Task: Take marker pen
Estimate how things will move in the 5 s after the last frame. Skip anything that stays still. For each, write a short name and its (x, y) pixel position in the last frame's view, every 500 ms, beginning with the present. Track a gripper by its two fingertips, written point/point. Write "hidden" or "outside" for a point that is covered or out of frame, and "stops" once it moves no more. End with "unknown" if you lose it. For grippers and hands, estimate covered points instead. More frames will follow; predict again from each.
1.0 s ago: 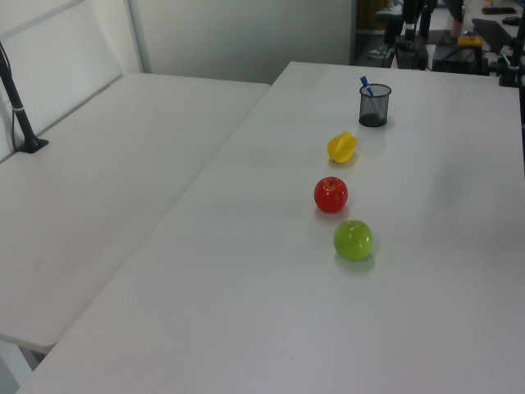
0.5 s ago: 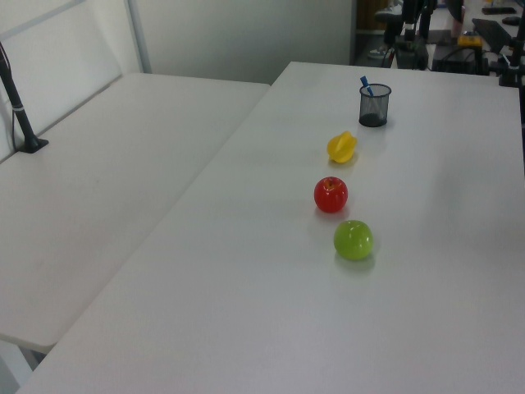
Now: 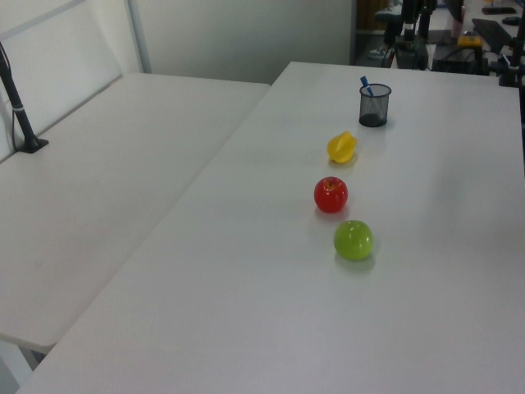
gripper: (422, 32)/(409, 40) (420, 33)/(407, 40) (421, 33)/(407, 39) (411, 32)/(397, 39) (398, 34)/(381, 41) (387, 41)/(369, 50) (377, 54)/(362, 60) (374, 63)/(361, 69) (371, 72)/(359, 78) (366, 76)/(359, 79) (365, 76)/(360, 78)

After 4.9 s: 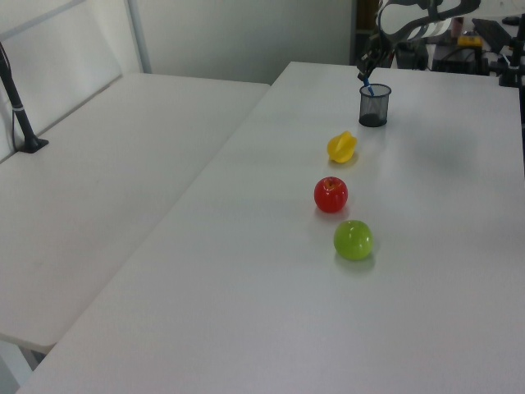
blue and white marker pen: (374, 99) (374, 99) (369, 64) (372, 58) (378, 70) (380, 109) (379, 155) (379, 185) (376, 191) (376, 194) (375, 196)
gripper: (365, 76)/(360, 78) (364, 75)/(360, 77) (362, 40)/(358, 42) (366, 9)/(362, 10) (363, 45)/(360, 46) (357, 88)/(354, 89) (350, 145)/(348, 147) (349, 174)/(348, 177) (348, 172)/(344, 180) (347, 149)/(338, 162) (368, 93)/(354, 107)

